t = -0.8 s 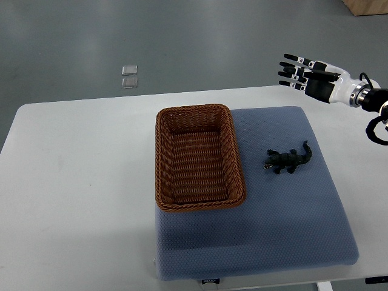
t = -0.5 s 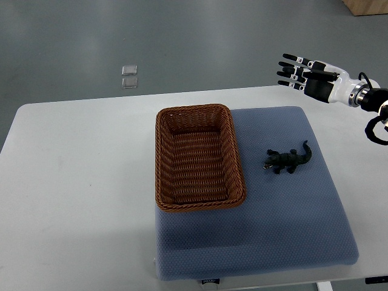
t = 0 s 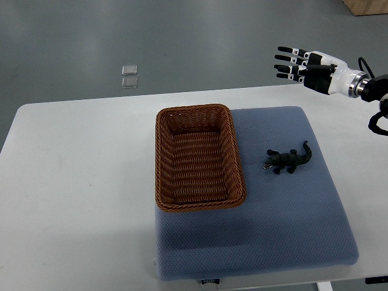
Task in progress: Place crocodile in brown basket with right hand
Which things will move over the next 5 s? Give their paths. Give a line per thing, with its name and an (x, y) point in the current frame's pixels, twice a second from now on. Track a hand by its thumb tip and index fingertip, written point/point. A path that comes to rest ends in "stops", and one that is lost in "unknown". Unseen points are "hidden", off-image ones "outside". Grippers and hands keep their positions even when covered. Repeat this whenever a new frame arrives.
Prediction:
dark toy crocodile: (289, 159) (289, 159) (289, 159) (289, 159) (289, 159) (289, 159) (289, 159) (289, 159) (288, 159) (287, 159) (279, 139)
white and black robot hand: (299, 72)/(278, 49) (282, 74)/(277, 38) (281, 102)/(263, 67) (280, 130)/(249, 96) (286, 152)/(246, 122) (299, 163)/(256, 139) (299, 167)/(259, 145) (299, 171)/(261, 150) (298, 172)/(262, 154) (296, 170)/(263, 156) (289, 151)/(255, 137)

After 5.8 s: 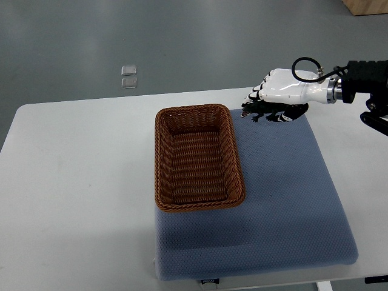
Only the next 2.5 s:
dark toy crocodile: (266, 108) (233, 132) (201, 156) (194, 161) stops
white and black robot hand: (278, 119)/(243, 105) (246, 138)/(208, 124) (215, 156)/(172, 142) (232, 137)/(195, 123) (261, 110)/(233, 95) (290, 82)/(271, 67)

